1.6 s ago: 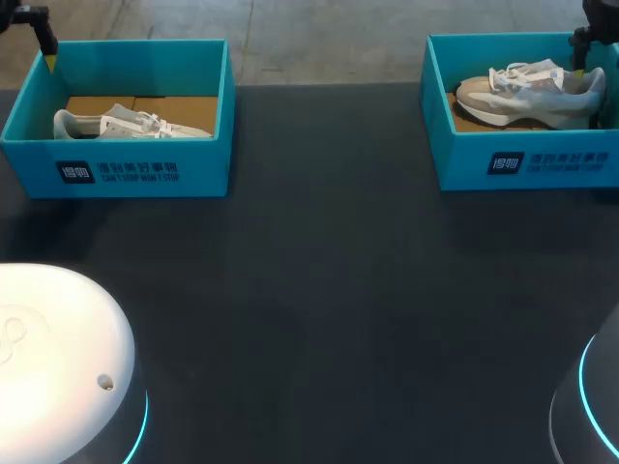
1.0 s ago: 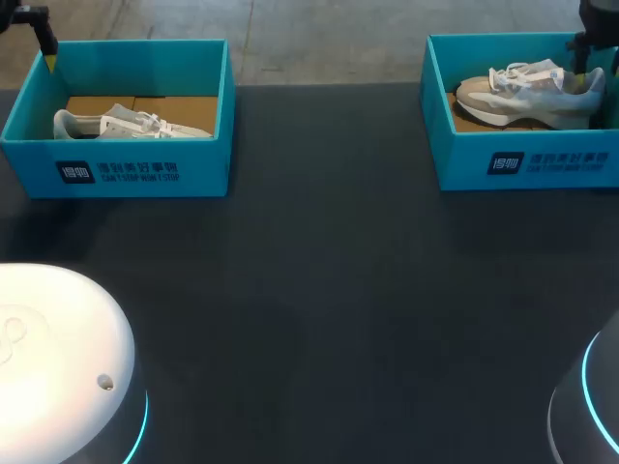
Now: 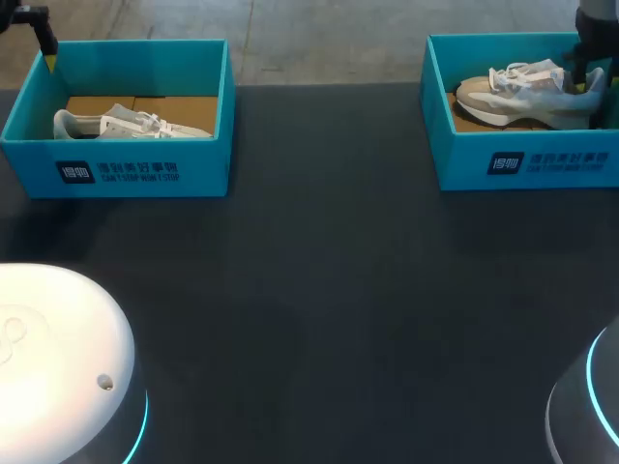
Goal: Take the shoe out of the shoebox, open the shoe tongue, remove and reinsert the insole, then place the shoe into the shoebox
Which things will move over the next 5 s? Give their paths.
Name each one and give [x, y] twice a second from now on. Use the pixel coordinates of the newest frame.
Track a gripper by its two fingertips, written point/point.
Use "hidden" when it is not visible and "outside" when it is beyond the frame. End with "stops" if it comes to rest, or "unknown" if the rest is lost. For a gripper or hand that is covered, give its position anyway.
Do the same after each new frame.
white and beige sneaker: [533, 96] [533, 96] [533, 96] [533, 96] [531, 96] [530, 96] [529, 96] [529, 95] [528, 94] [528, 93] [533, 83]
robot's right gripper: [584, 90]/[608, 85] [586, 96]/[609, 92] [581, 102]/[609, 96] [581, 104]/[607, 100] [584, 102]/[605, 98] [580, 102]/[604, 97] [575, 104]/[606, 98] [576, 108]/[602, 103] [584, 108]/[599, 105] [587, 102]/[594, 100] [598, 83]/[606, 82]

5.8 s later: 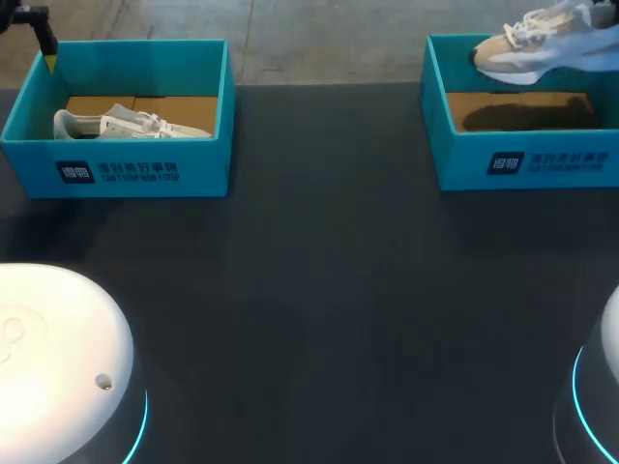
white and beige sneaker: [555, 43] [550, 24] [526, 23] [510, 54] [487, 100] [458, 150] [434, 177] [409, 204] [384, 231] [359, 257] [344, 275]
robot's right gripper: outside outside [617, 17]/outside [604, 50]/[615, 47] [584, 104]/[596, 103] [559, 151]/[570, 149] [560, 154]/[571, 153] [519, 195]/[529, 194] [480, 231]/[490, 230] [453, 257]/[463, 256] [435, 272]/[444, 272]

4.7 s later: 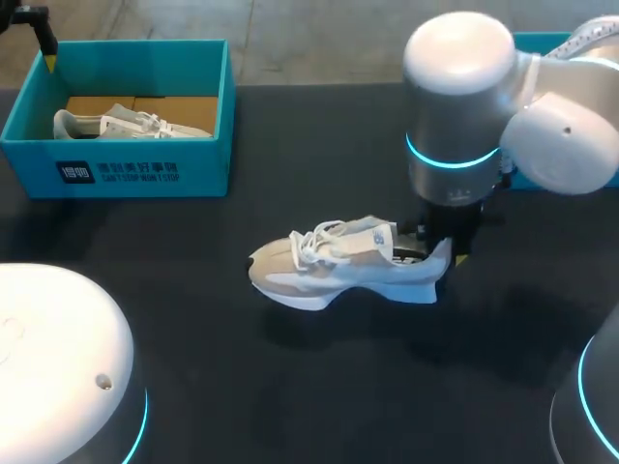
white and beige sneaker: [349, 264] [340, 282] [337, 297] [337, 303] stops
robot's right gripper: [443, 262]/[452, 261] [433, 279]/[442, 278] [428, 295]/[437, 294] [427, 302]/[436, 301] [425, 304]/[434, 303] [421, 306]/[434, 305] [408, 306]/[440, 303] [396, 296]/[450, 293] [403, 276]/[459, 274] [416, 256]/[475, 252] [440, 253]/[494, 235]

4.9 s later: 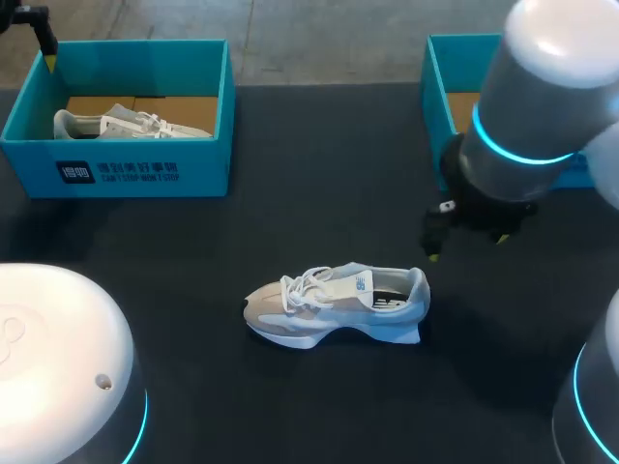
robot's right gripper: [435, 255]/[490, 239] [449, 253]/[490, 227] [464, 254]/[495, 232] [479, 251]/[489, 218] [518, 261]/[519, 222] [521, 273]/[523, 233] [531, 293]/[528, 251] [531, 304]/[529, 260] [531, 312]/[530, 267] [530, 314]/[529, 269] [514, 324]/[512, 280]

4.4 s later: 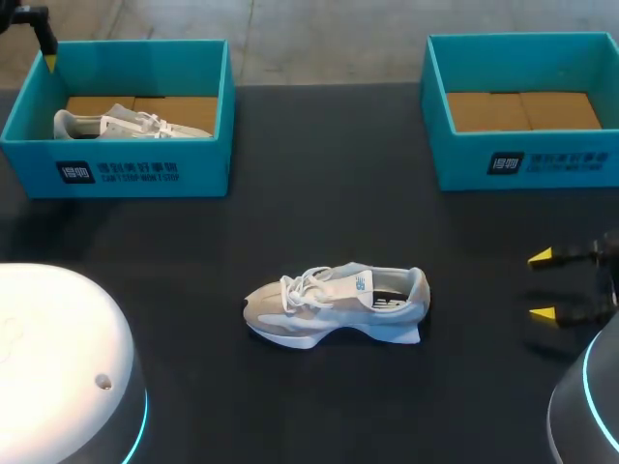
robot's right gripper: [531, 312]/[530, 267] [518, 322]/[516, 277] [489, 327]/[488, 282] [461, 328]/[463, 284] [442, 324]/[445, 281] [429, 328]/[433, 284] [427, 330]/[431, 287] [419, 328]/[425, 284] [412, 326]/[417, 283] [407, 324]/[411, 281] [406, 324]/[410, 281]

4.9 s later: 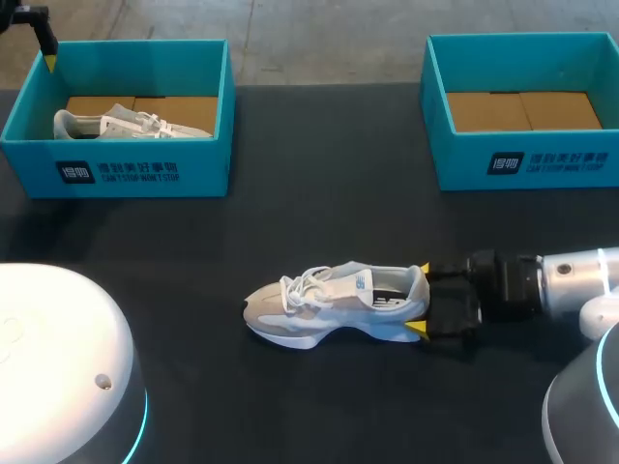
robot's left gripper: [48, 68]/outside [48, 68]/outside [48, 68]/outside [48, 68]/outside [48, 68]/outside [48, 68]/outside [48, 68]/outside [53, 66]/outside [84, 67]/[31, 83] [95, 64]/[59, 92] [109, 80]/[90, 110]
robot's right gripper: [406, 324]/[409, 281] [404, 327]/[406, 285] [401, 326]/[401, 284] [393, 327]/[392, 285] [389, 328]/[388, 285] [386, 329]/[384, 286] stops

